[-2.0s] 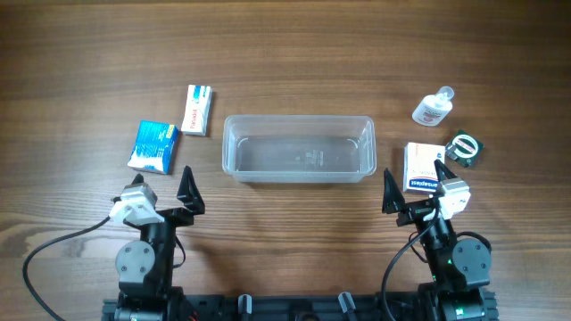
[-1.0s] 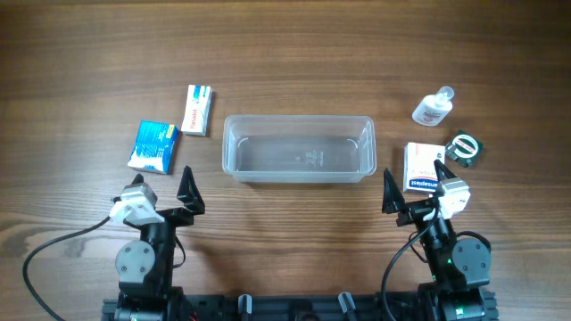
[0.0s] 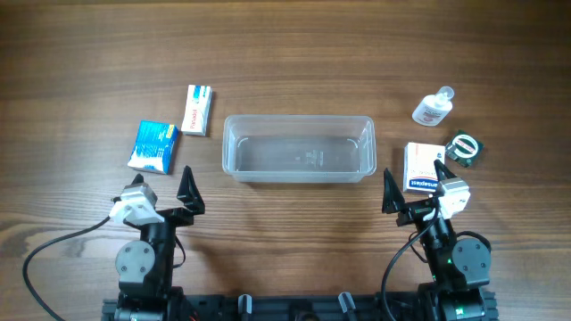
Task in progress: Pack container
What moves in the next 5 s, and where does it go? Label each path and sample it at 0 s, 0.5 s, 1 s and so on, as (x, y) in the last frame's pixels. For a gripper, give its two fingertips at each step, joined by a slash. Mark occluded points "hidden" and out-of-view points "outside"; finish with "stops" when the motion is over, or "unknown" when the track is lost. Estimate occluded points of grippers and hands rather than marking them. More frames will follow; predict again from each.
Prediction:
white Hansaplast box: (424, 168) (424, 168) (424, 168) (424, 168) (424, 168) (424, 168) (424, 168) (423, 168) (419, 167) (409, 145) (370, 109)
robot's right gripper: (391, 168)/(437, 161) (391, 168)/(437, 161) (391, 168)/(437, 161) (394, 165)/(442, 157) (426, 141)/(486, 134) (425, 131)/(470, 136) (419, 147)/(461, 153) (408, 171)/(449, 176) (412, 173)/(442, 178) (391, 151)/(420, 152) (339, 111)/(370, 110)

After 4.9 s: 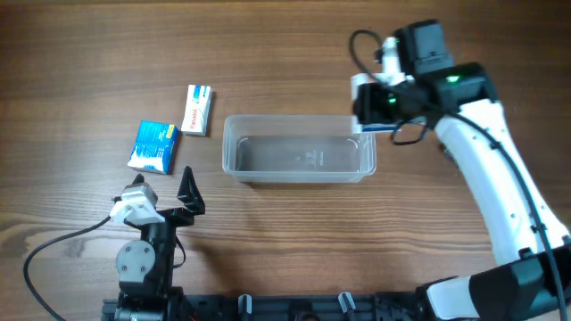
white Hansaplast box: (375, 103) (349, 130) (350, 137) (349, 147) (348, 151) stops
robot's left gripper: (144, 176)/(187, 168) (144, 176)/(187, 168) (144, 176)/(187, 168) (144, 176)/(187, 168) (144, 176)/(187, 168) (144, 176)/(187, 168) (144, 176)/(187, 168) (144, 176)/(187, 168) (144, 175)/(187, 167) (137, 134)/(188, 128) (159, 130)/(206, 124)
robot's right gripper: (356, 106)/(387, 106) (331, 133)/(359, 134) (332, 140)/(359, 141) (332, 151)/(361, 151) (332, 150)/(357, 150) (343, 154)/(343, 153) (338, 123)/(344, 123) (437, 97)/(492, 112) (432, 97)/(487, 112) stops

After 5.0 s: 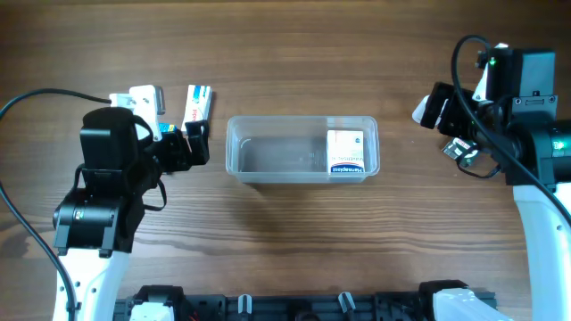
blue medicine box: (153, 146) (153, 146) (153, 146) (153, 146) (153, 146) (154, 148) (144, 124) (186, 125) (243, 133) (300, 140) hidden
robot's left gripper: (159, 130)/(206, 124) (113, 131)/(162, 122) (128, 139)/(172, 142) (126, 138)/(168, 139) (131, 141)/(171, 143) (138, 152)/(177, 154) (138, 143)/(165, 145) (192, 90)/(222, 98) (301, 134)/(330, 141) (298, 146)/(326, 146) (297, 153)/(324, 154)

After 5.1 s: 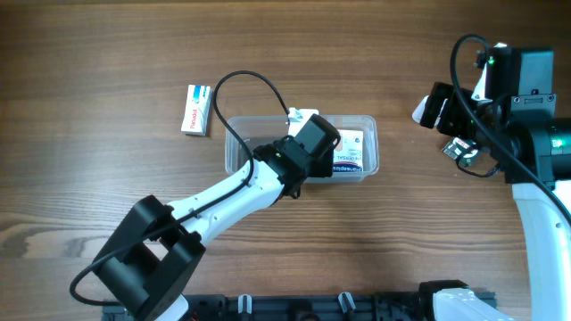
slim white Panadol box: (197, 110) (197, 110) (197, 110) (197, 110) (197, 110) (197, 110) (197, 110) (197, 110) (197, 110) (196, 107) (208, 94)
robot's left gripper: (294, 153)/(327, 154) (309, 153)/(312, 153) (312, 155)/(313, 155) (245, 93)/(253, 92) (81, 113)/(125, 82) (155, 107)/(196, 102) (179, 95)/(218, 97) (185, 113)/(217, 115) (184, 102)/(212, 104) (187, 105)/(211, 107) (186, 76)/(206, 78)

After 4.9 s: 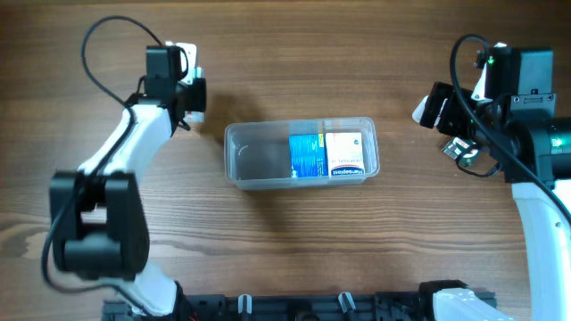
slim white Panadol box: (192, 95) (274, 94) (274, 94) (274, 94) (274, 94) (274, 94) (273, 94) (267, 82) (249, 105) (244, 111) (244, 111)
robot's left gripper: (184, 86)/(202, 87) (249, 111)/(269, 126) (263, 67)/(293, 83) (247, 63)/(275, 66) (255, 67)/(295, 69) (255, 88)/(293, 90) (263, 97)/(288, 99) (263, 91)/(278, 92) (226, 82)/(250, 90) (220, 67)/(254, 82) (239, 99)/(264, 109)

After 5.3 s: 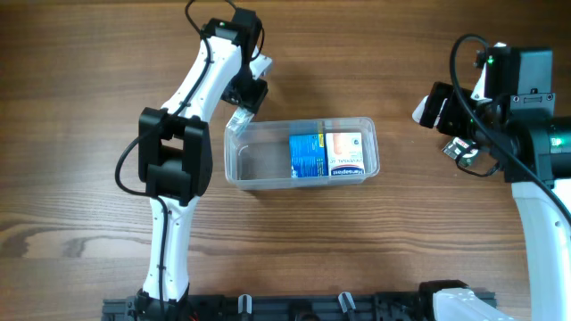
slim white Panadol box: (244, 111) (232, 87) (251, 128) (263, 155) (261, 154) (261, 156) (261, 158) (260, 159) hidden hidden hidden
robot's left gripper: (238, 103)/(258, 111) (229, 87)/(235, 90) (261, 134)/(266, 139) (270, 150)/(274, 158) (254, 146)/(259, 157) (259, 150)/(262, 156) (266, 168)/(266, 168) (267, 161)/(267, 161) (265, 145)/(265, 145) (267, 133)/(267, 133) (263, 128)/(263, 128)

